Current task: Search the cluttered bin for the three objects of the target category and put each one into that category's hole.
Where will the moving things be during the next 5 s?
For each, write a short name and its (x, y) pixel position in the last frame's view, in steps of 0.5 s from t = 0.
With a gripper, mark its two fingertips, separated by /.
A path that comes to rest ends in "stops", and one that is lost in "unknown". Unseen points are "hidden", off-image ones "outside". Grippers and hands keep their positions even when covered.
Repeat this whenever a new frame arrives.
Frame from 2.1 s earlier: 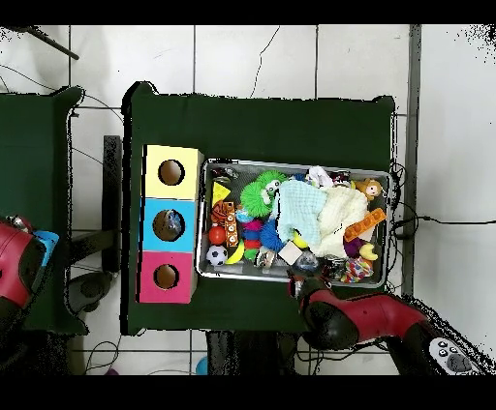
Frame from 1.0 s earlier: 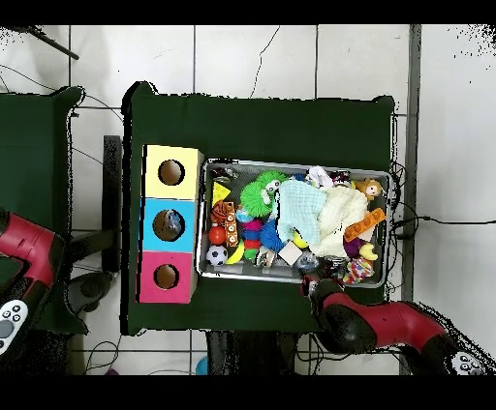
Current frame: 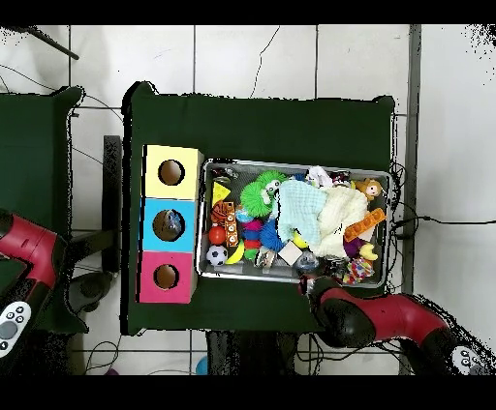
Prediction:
gripper: (304, 270)/(318, 271) (298, 268)/(312, 270) (299, 265)/(312, 266) (304, 260)/(318, 261) (309, 253)/(322, 255) (309, 251)/(323, 253) (303, 249)/(316, 250) (300, 248)/(313, 249) (301, 249)/(315, 250) stops

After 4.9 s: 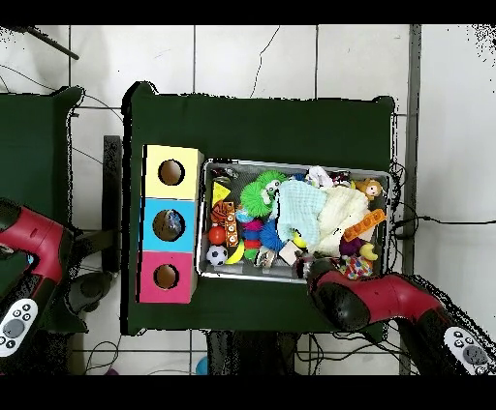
blue plastic cup: (37, 249) hidden hidden hidden hidden (23, 246) (17, 244) (15, 244) (15, 244) (22, 247) (24, 252)
gripper: (302, 252)/(315, 252) (302, 252)/(316, 252) (305, 251)/(312, 251) (309, 250)/(309, 250) (310, 251)/(310, 251) (320, 263)/(320, 263) (320, 275)/(320, 275) (305, 274)/(319, 275) stops

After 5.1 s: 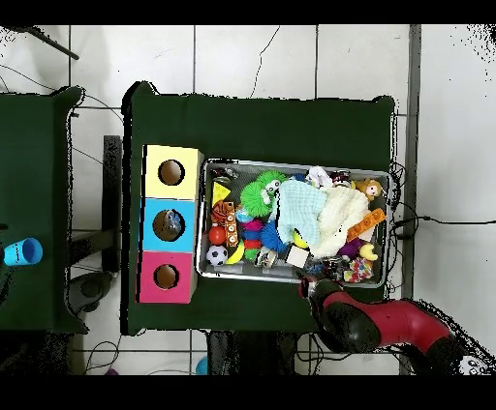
gripper: (304, 272)/(317, 273) (305, 271)/(318, 273) (305, 271)/(318, 272) (305, 271)/(318, 272) (305, 271)/(318, 272) (307, 273)/(320, 274) (307, 272)/(320, 271) (295, 274)/(309, 271) (297, 274)/(311, 271) (306, 273)/(320, 270) (316, 272)/(329, 267)

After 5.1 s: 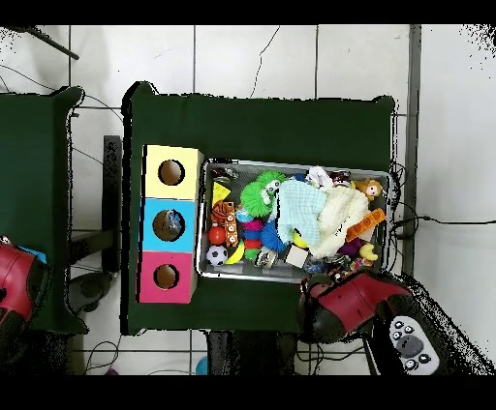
crushed soda can: (338, 267) (342, 265) (347, 266) (352, 269) (358, 269) (362, 268) (365, 267) (368, 263) (367, 258) stops
gripper: (317, 273)/(331, 268) (328, 275)/(341, 270) (338, 280)/(352, 276) (340, 279)/(355, 277) (345, 278)/(360, 278) (349, 273)/(361, 274) (354, 274)/(354, 274) (352, 269)/(354, 269) (344, 265)/(359, 268) (340, 259)/(356, 262) (337, 255)/(353, 258)

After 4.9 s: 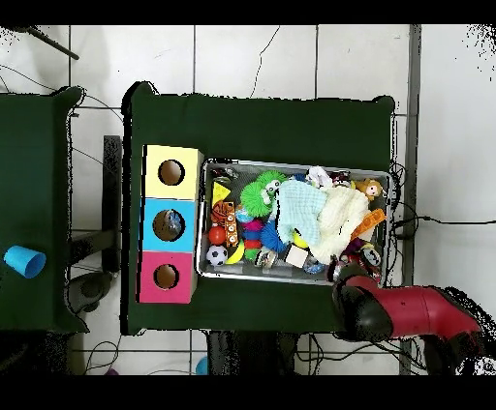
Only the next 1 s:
gripper: (339, 256)/(355, 259) (316, 255)/(331, 255) (291, 266)/(306, 265)

